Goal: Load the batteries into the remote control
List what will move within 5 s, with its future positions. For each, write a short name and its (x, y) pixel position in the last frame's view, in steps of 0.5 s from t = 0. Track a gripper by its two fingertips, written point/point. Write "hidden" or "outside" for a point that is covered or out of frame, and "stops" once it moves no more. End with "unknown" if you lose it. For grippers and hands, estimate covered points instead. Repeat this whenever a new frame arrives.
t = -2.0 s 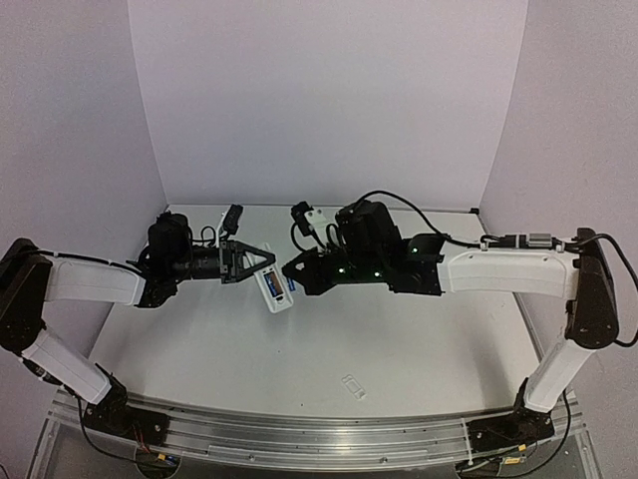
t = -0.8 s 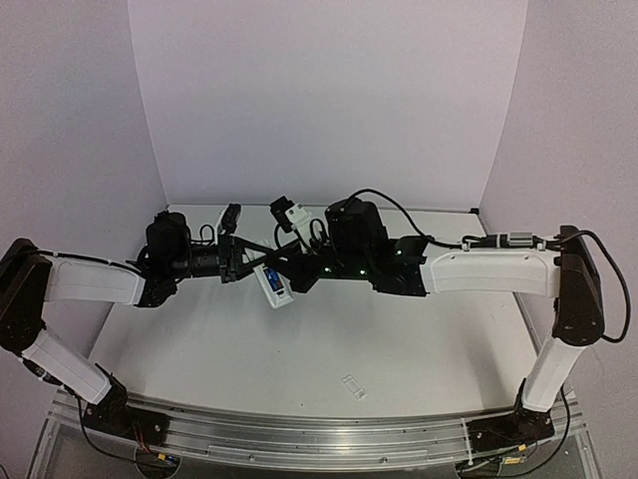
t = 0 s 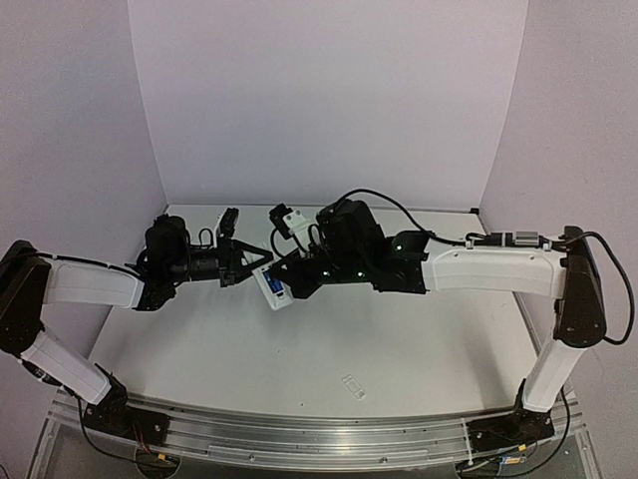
white remote control: (268, 276) (264, 276) (259, 276) (257, 274) (254, 270) (256, 274) (259, 278) (260, 277) (261, 275) (262, 276) (263, 281)
robot's left gripper: (268, 258)/(270, 255) (264, 260)/(265, 256) (257, 262)/(259, 257) (255, 260)/(257, 255) (252, 259)/(254, 253) (255, 264)/(257, 258) (256, 266)/(258, 261) (259, 266)/(260, 261) (261, 261)/(262, 256) (263, 263)/(264, 258) (266, 266)/(267, 261)
robot's right gripper: (274, 271)/(276, 270) (268, 276)/(269, 275) (261, 276)/(263, 275) (259, 274)/(260, 273) (256, 272)/(260, 270) (257, 278)/(261, 275) (257, 280)/(262, 276) (258, 281)/(264, 276) (259, 276)/(267, 270) (259, 278)/(271, 270) (260, 281)/(273, 272)

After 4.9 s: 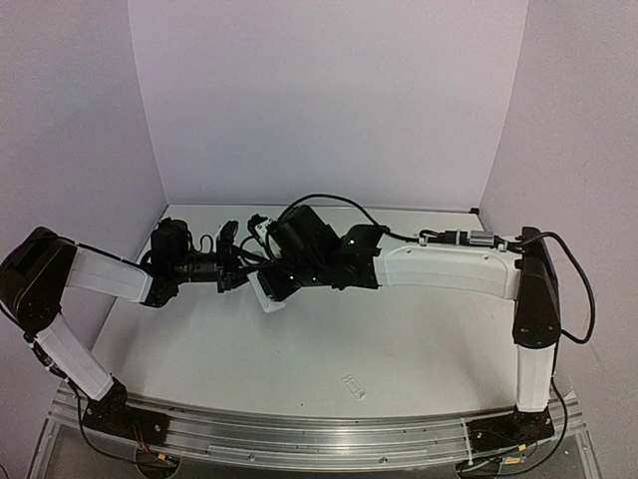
white remote control: (263, 280) (264, 281) (265, 280) (267, 277) (269, 273) (270, 268) (271, 264) (271, 261) (271, 259) (271, 257) (270, 254)
blue battery: hidden (268, 288) hidden hidden hidden (274, 270) (274, 267) (275, 264) (275, 263) stops
robot's left gripper: (266, 266)/(266, 262) (268, 267)/(268, 262) (270, 266)/(270, 261) (272, 259)/(272, 255) (274, 248)/(274, 244) (274, 252)/(275, 249) (272, 247)/(273, 244) (272, 243)/(272, 240) (271, 243)/(272, 240) (271, 245)/(272, 242) (272, 238)/(273, 236)
robot's right gripper: (260, 281)/(273, 273) (261, 282)/(275, 272) (262, 281)/(280, 269) (257, 284)/(275, 272) (240, 293)/(259, 279) (266, 248)/(290, 245) (280, 252)/(301, 264) (272, 245)/(290, 263) (271, 251)/(286, 267) (271, 253)/(284, 268) (271, 247)/(283, 263)

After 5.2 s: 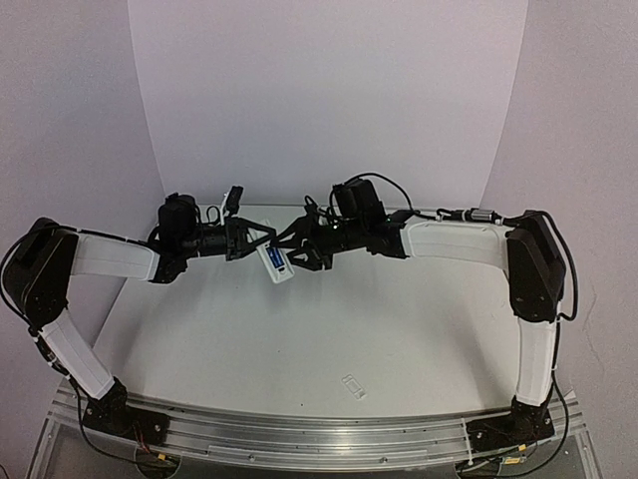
white remote control: (270, 252) (271, 247) (270, 252) (271, 255) (273, 259) (273, 261) (274, 265) (274, 266) (274, 265) (272, 247) (270, 246)
blue battery: (275, 257) (275, 252) (274, 257) (275, 261) (276, 265) (276, 267) (277, 271) (277, 273) (276, 272) (277, 255) (276, 253)
robot's left gripper: (272, 236)/(274, 233) (273, 230)/(275, 228) (273, 234)/(275, 231) (273, 239)/(276, 238) (276, 241)/(279, 241) (277, 243)/(279, 243) (277, 248)/(280, 247) (275, 256)/(279, 254) (275, 250)/(279, 248) (275, 231)/(278, 230) (273, 223)/(275, 223)
robot's right gripper: (272, 245)/(283, 260) (274, 240)/(283, 253) (275, 241)/(284, 253) (275, 249)/(287, 263) (279, 256)/(288, 266) (280, 260)/(287, 266) (282, 265)/(288, 271) (279, 272)/(285, 276) (284, 284)/(292, 289) (282, 268)/(298, 274) (294, 276)/(313, 274)

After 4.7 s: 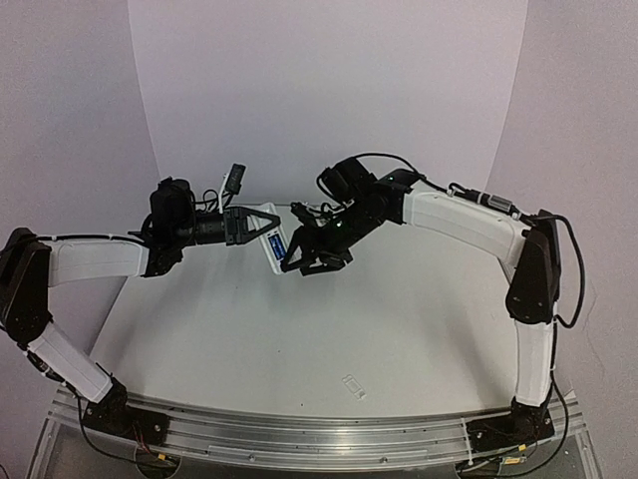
white remote control: (271, 238) (270, 253) (273, 290) (279, 315) (277, 319) stops
blue battery: (277, 246) (274, 259) (277, 292) (285, 315) (281, 320) stops
robot's left gripper: (276, 220)/(277, 220) (272, 227)/(274, 226) (265, 279)/(269, 275) (275, 301)/(280, 296) (250, 309)/(275, 293) (203, 300)/(236, 282) (205, 296)/(237, 279) (204, 298)/(235, 281) (211, 301)/(241, 284) (260, 299)/(276, 274) (267, 284)/(276, 259)
robot's right gripper: (284, 268)/(303, 273) (309, 274)/(327, 268) (344, 301)/(369, 293) (352, 300)/(377, 293) (352, 301)/(376, 294) (356, 335)/(379, 324) (355, 394)/(372, 381) (352, 395)/(361, 388) (357, 382)/(358, 381) (320, 303)/(321, 301) (291, 289)/(292, 287)

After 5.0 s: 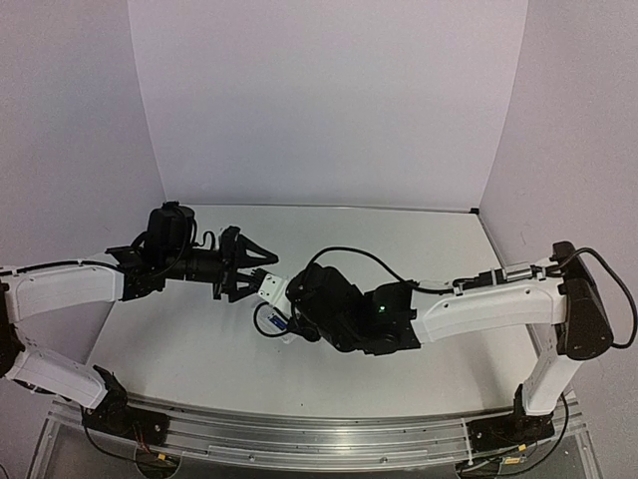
white remote control: (275, 321) (275, 321) (275, 321) (275, 321) (275, 321) (275, 321) (275, 321) (275, 321) (275, 321) (277, 324) (286, 339)
blue battery: (279, 322) (279, 322) (279, 322) (279, 322) (279, 322) (279, 322) (279, 322) (279, 322) (279, 322) (281, 325) (293, 337)
white battery cover: hidden hidden hidden (272, 282) (278, 302) (283, 310) (281, 310) (304, 314) (335, 314) (331, 325) (328, 336)
robot's left gripper: (267, 285)/(276, 260) (269, 276)/(272, 267) (269, 270)/(270, 269) (273, 272)/(274, 272) (279, 292)/(279, 292) (280, 293)/(280, 292) (280, 297)/(280, 297) (269, 279)/(287, 268) (248, 296)/(277, 286) (258, 305)/(287, 296) (259, 332)/(287, 323)
robot's right gripper: (293, 291)/(294, 289) (282, 279)/(284, 277) (276, 286)/(288, 268) (303, 322)/(318, 288) (300, 332)/(310, 303) (288, 327)/(297, 301) (286, 317)/(290, 308) (292, 320)/(297, 312) (340, 324)/(346, 319) (339, 334)/(343, 328) (337, 342)/(340, 335)

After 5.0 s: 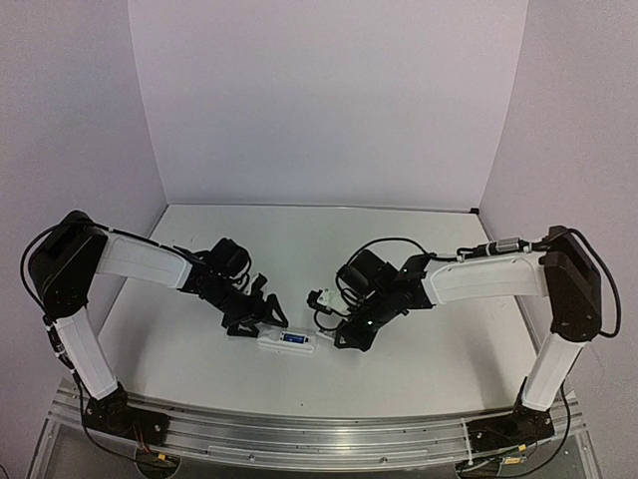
white battery cover: (328, 336) (317, 337) (307, 338) (304, 338) (298, 336) stops
robot's left gripper: (258, 334)/(286, 325) (252, 334)/(273, 328) (254, 336)/(267, 332) stops
robot's right gripper: (337, 343)/(341, 337) (324, 345)/(325, 338) (317, 343)/(318, 337) (314, 344)/(315, 337) (309, 342)/(311, 335) stops

